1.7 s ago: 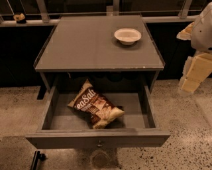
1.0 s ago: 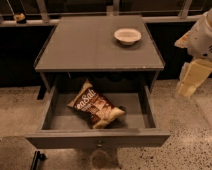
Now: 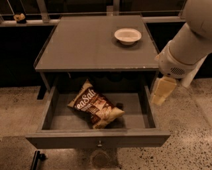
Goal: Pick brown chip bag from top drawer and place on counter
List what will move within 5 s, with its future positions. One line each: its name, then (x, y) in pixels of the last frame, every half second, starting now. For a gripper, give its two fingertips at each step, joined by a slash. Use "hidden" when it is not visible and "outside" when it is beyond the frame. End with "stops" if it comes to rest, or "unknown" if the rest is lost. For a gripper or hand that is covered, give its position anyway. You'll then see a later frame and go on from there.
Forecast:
robot gripper: (155, 106)/(152, 98) (148, 106)/(146, 98) (141, 106)/(140, 98) (131, 116)/(131, 106) (117, 128)/(118, 115) (106, 132)/(108, 118) (95, 135)/(99, 121) (95, 132)/(99, 118) (95, 121)/(98, 108) (97, 123)/(101, 110) (100, 126)/(104, 111)

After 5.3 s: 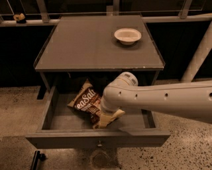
brown chip bag: (96, 105) (96, 105) (96, 104) (96, 104) (96, 104) (96, 102) (97, 99) (95, 95) (98, 94) (105, 91) (116, 85)
robot gripper: (102, 128)/(106, 112) (102, 127)/(105, 113) (102, 124)/(105, 115) (103, 122)/(105, 117) (103, 121)/(104, 118) (103, 119)/(104, 116) (101, 114)/(103, 110) (99, 108)/(100, 105) (103, 103)/(103, 100) (110, 96)/(111, 92) (122, 86)/(122, 83)

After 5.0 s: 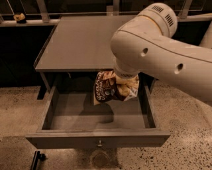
brown chip bag: (116, 85) (119, 87) (116, 81) (109, 73) (98, 64) (92, 54) (89, 43) (91, 49) (91, 54) (92, 55) (93, 56)
robot gripper: (122, 86)/(122, 83) (126, 86)/(126, 84) (127, 84)/(127, 81) (120, 78)/(120, 75) (109, 66)/(109, 63) (100, 54)/(100, 51) (95, 42)/(96, 40) (100, 51)/(101, 48) (105, 62)/(106, 59) (104, 64)/(106, 58) (104, 66)/(107, 56)

